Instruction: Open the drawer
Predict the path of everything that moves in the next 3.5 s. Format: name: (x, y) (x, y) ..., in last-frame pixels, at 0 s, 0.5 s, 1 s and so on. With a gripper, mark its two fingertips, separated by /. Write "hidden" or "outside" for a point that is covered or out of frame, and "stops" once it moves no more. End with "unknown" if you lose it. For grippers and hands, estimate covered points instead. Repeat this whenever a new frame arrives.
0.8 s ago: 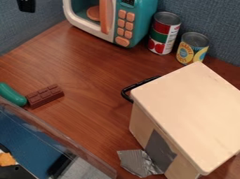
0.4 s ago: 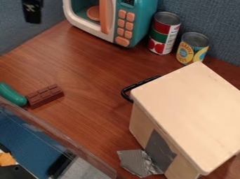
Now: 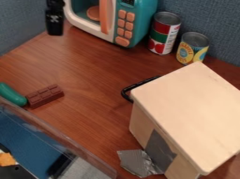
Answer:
wooden drawer with red front and black handle: (174, 115) (174, 115) (174, 115) (174, 115) (173, 114) (152, 94) (135, 79) (134, 78)
black robot gripper: (56, 35)/(53, 24) (88, 60)/(81, 46) (121, 85)/(111, 69) (140, 90)/(128, 75) (138, 99)/(128, 87) (118, 78)/(110, 67) (100, 62)/(93, 52) (101, 44)/(93, 33)

